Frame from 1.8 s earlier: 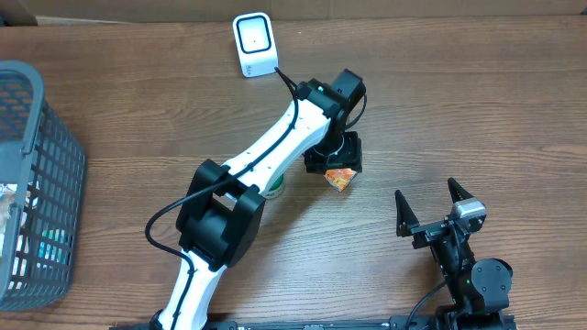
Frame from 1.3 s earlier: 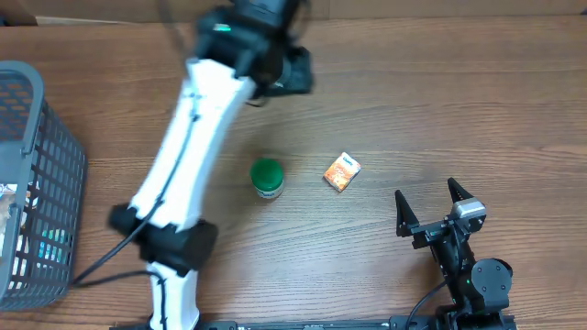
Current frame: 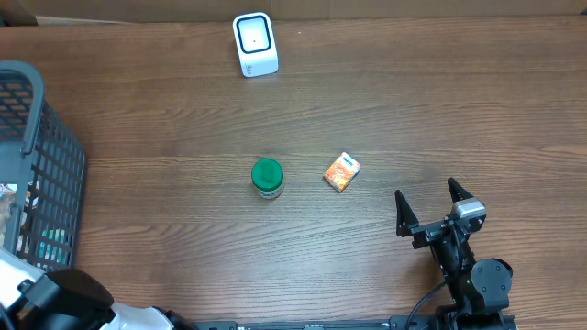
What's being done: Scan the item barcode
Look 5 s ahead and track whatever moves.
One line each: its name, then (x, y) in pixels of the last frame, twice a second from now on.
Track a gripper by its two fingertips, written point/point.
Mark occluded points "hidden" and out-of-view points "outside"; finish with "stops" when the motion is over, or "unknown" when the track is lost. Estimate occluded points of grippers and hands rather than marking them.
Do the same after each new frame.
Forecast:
teal tissue pack: (52, 246) (54, 245) (55, 244) hidden (15, 193) (49, 133) (178, 128) (275, 148) (303, 164) (307, 163) (312, 164)
robot's left gripper: outside (30, 245)/(45, 216) (48, 259)/(63, 231) (61, 251)/(62, 250) (17, 200)/(18, 199) (43, 112)/(44, 111) (188, 119)/(190, 119) (292, 140)/(294, 140) (305, 160)/(306, 160) (305, 156)/(311, 157) (298, 154)/(319, 159)

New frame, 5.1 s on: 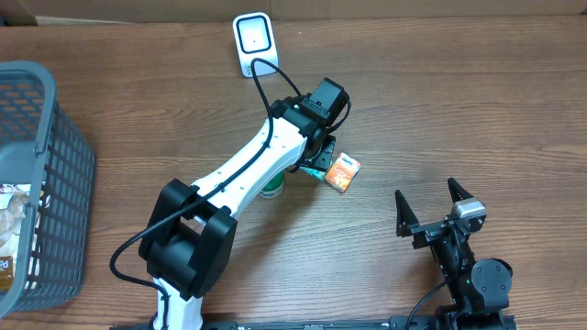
beige and brown snack pouch: (16, 231) (16, 231) (16, 231) (16, 231) (16, 231) (16, 231) (16, 231) (16, 231) (16, 230) (17, 228) (20, 214)
robot's left gripper: (298, 154)/(319, 159) (290, 148)/(311, 152) (190, 56)/(228, 51) outside outside outside outside/(22, 217) outside/(34, 219) outside/(19, 214) (5, 239)/(26, 225) (16, 215)/(35, 203)

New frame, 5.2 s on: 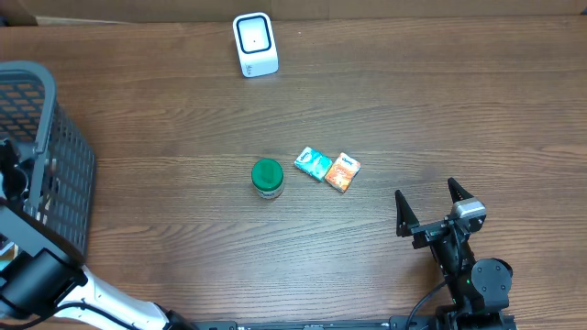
beige and brown snack pouch: (22, 205) (26, 202) (26, 202) (24, 197) (24, 196) (24, 196) (24, 196) (22, 190) (21, 183) (23, 186) (26, 189)
robot's left gripper: (29, 198)/(50, 186) (7, 182)/(44, 164) (9, 179)/(48, 167) (15, 182)/(60, 168) (20, 182)/(54, 172) (22, 190)/(53, 179) (30, 186)/(34, 185) (38, 188)/(38, 188) (18, 176)/(19, 176) (2, 159)/(2, 159) (9, 199)/(49, 167)

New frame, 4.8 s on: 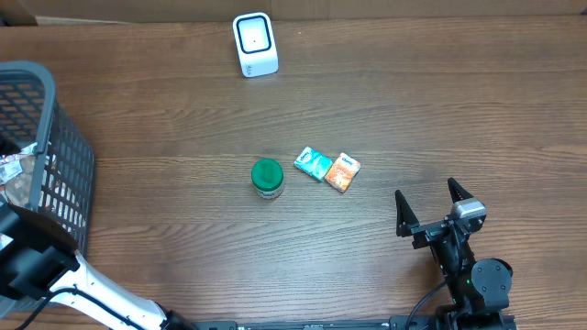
robot's left gripper: outside/(20, 153) (17, 208)/(56, 177) (12, 212)/(52, 184) (33, 201)/(41, 195) (39, 203)/(39, 203) (21, 180)/(21, 180) (1, 197)/(34, 170) (4, 231)/(43, 195) (17, 239)/(53, 204) (22, 231)/(53, 203) (33, 220)/(44, 210)

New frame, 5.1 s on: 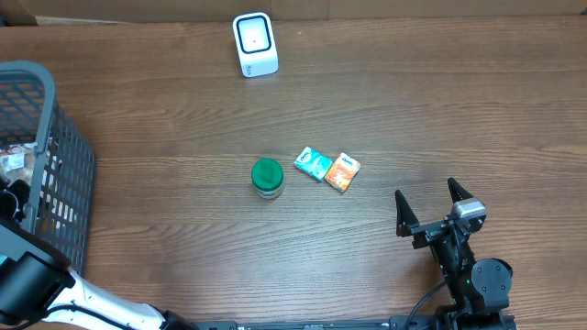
beige and brown snack pouch: (24, 187) (17, 166) (6, 128) (52, 60) (150, 81) (210, 129) (228, 154) (234, 168) (229, 173) (223, 176) (223, 176)
robot's left gripper: (39, 218)/(44, 214) (10, 200)/(11, 199) outside (56, 93)/(56, 93) (149, 117)/(149, 117) (205, 160)/(205, 160) (221, 188)/(221, 188) (224, 188)/(225, 188) (207, 204)/(246, 190) (173, 158)/(221, 147) (144, 108)/(200, 96)

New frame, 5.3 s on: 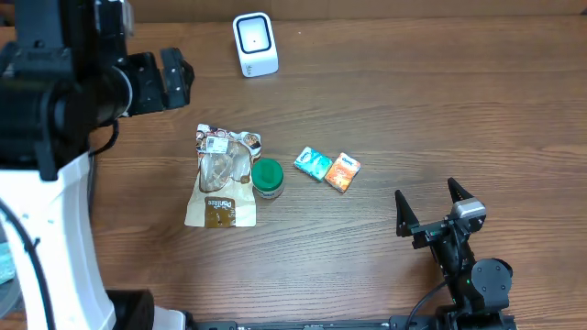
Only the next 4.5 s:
light teal flat packet: (7, 260) hidden (7, 260) (7, 260) (7, 260) hidden hidden hidden hidden (94, 86)
robot's left gripper: (118, 87)/(181, 75) outside/(49, 102) outside outside outside/(12, 227) (4, 270)/(24, 240) (9, 272)/(29, 242) (16, 259)/(16, 258) (4, 190)/(4, 189) (45, 102)/(45, 102)

